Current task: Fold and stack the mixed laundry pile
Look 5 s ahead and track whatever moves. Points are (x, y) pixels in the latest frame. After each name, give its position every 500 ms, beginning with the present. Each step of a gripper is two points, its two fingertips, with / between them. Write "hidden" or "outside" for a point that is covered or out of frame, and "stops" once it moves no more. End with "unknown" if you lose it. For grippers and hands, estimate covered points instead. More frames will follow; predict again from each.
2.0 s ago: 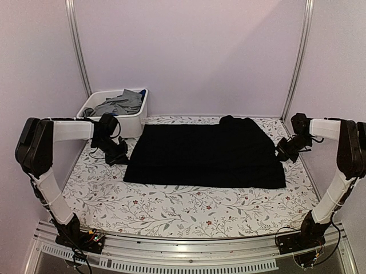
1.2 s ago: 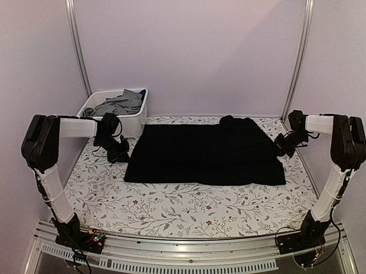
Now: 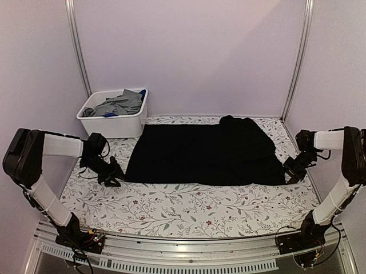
black T-shirt: (207, 154) (207, 154) (205, 159) (203, 164) stops
robot's left gripper: (121, 185)/(128, 180) (126, 181)/(127, 181) (119, 186)/(120, 186) (113, 193)/(117, 191) (140, 150)/(149, 147) (212, 166)/(217, 168) (226, 177)/(230, 183) (231, 185)/(234, 193) (236, 183)/(238, 193) (236, 189)/(238, 196) (237, 190)/(237, 191)
robot's right gripper: (280, 177)/(287, 184) (281, 179)/(282, 179) (283, 186)/(283, 187) (279, 189)/(283, 193) (277, 164)/(284, 171) (270, 169)/(276, 174) (271, 173)/(273, 175) (270, 174)/(274, 177) (272, 176)/(272, 176) stops

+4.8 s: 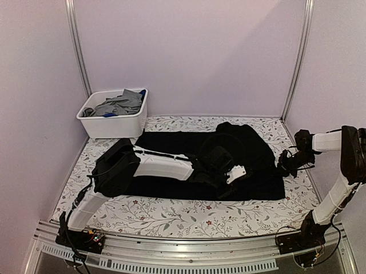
black T-shirt: (203, 165) (203, 165) (203, 165) (203, 165) (203, 165) (203, 165) (203, 166) (202, 173) (201, 187) stops
robot's left gripper: (237, 191)/(238, 193) (235, 175)/(235, 176) (224, 156)/(224, 156) (218, 156)/(218, 156) (214, 158)/(215, 159) (179, 155)/(188, 156) (148, 173)/(157, 175) (144, 190)/(153, 191) (137, 206)/(148, 206) (124, 164)/(136, 159) (118, 153)/(127, 147)
robot's right gripper: (273, 174)/(273, 174) (272, 163)/(272, 163) (262, 148)/(262, 148) (254, 144)/(255, 144) (250, 142)/(251, 143) (250, 136)/(258, 143) (246, 161)/(254, 167) (251, 178)/(259, 183) (253, 196)/(261, 203) (254, 139)/(263, 146) (247, 124)/(256, 128)

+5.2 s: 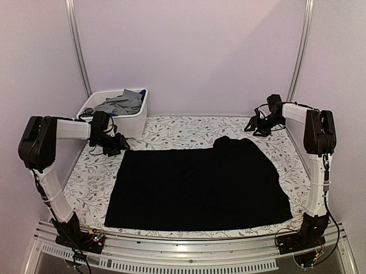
robot's left gripper: (121, 152)/(130, 148) (125, 154)/(134, 150) (124, 152)/(133, 149) (127, 152)/(132, 150) (130, 150)/(130, 150) (127, 145)/(127, 145) (124, 147)/(124, 147) (119, 166)/(119, 166) (124, 171)/(125, 171) (123, 167)/(124, 167) (117, 171)/(121, 171)
robot's right gripper: (245, 130)/(253, 134) (240, 139)/(246, 141) (242, 140)/(242, 140) (244, 138)/(244, 138) (243, 139)/(243, 139) (247, 132)/(248, 133) (251, 137)/(252, 137) (257, 159)/(257, 159) (254, 164)/(255, 164) (256, 158)/(257, 158) (258, 166)/(261, 168)

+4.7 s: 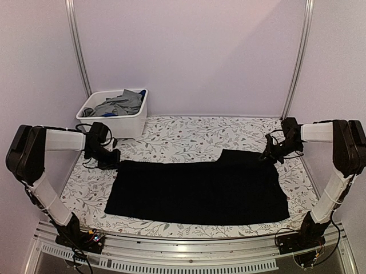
robot's left gripper: (121, 167)/(121, 167) (115, 157)/(125, 156) (159, 135)/(169, 136) (198, 144)/(208, 146) (203, 144)/(212, 145) (203, 145)/(213, 146) (203, 145)/(213, 147) (210, 148)/(219, 150) (213, 153)/(220, 156) (208, 155)/(214, 158) (212, 160)/(217, 160)
robot's right gripper: (259, 161)/(259, 161) (258, 159)/(266, 164) (254, 143)/(262, 148) (255, 152)/(264, 157) (255, 154)/(266, 157) (259, 147)/(271, 150) (256, 156)/(261, 158) (245, 153)/(245, 153) (247, 171)/(247, 171) stops

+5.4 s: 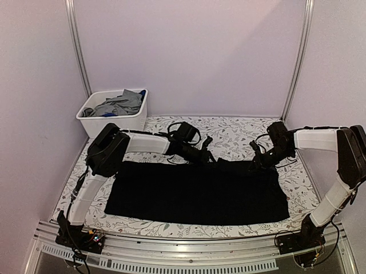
robot's left gripper: (213, 167)/(217, 166) (217, 165)/(218, 165) (215, 166)/(215, 166) (217, 179)/(217, 179) (216, 186)/(216, 186) (220, 185)/(220, 185) (213, 194)/(216, 195) (156, 158)/(163, 156) (115, 164)/(122, 158) (117, 174)/(123, 168) (116, 179)/(123, 173)
robot's right gripper: (247, 172)/(247, 172) (247, 173)/(248, 173) (250, 170)/(250, 170) (255, 174)/(255, 174) (260, 187)/(260, 188) (263, 190)/(264, 191) (264, 197)/(270, 200) (261, 163)/(269, 168) (208, 160)/(215, 160) (208, 179)/(214, 175) (211, 182)/(216, 178)

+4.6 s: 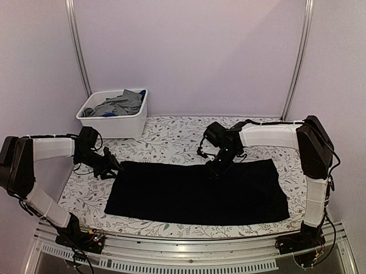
black T-shirt: (199, 192) (199, 192) (199, 192) (199, 193) (199, 193) (199, 193) (199, 193) (198, 192) (192, 181) (189, 177) (189, 177)
robot's left gripper: (117, 176)/(123, 170) (117, 180)/(123, 173) (116, 182)/(123, 176) (119, 180)/(122, 178) (118, 176)/(118, 176) (115, 177)/(120, 174) (135, 156)/(144, 153) (145, 170)/(152, 169) (132, 165)/(139, 163) (174, 151)/(179, 151) (206, 180)/(212, 180)
robot's right gripper: (209, 180)/(215, 176) (212, 182)/(216, 179) (214, 181)/(215, 181) (215, 181)/(215, 181) (218, 183)/(219, 182) (214, 188)/(219, 184) (237, 172)/(247, 173) (245, 180)/(255, 182) (230, 149)/(239, 151) (251, 165)/(259, 169) (255, 173)/(260, 176)

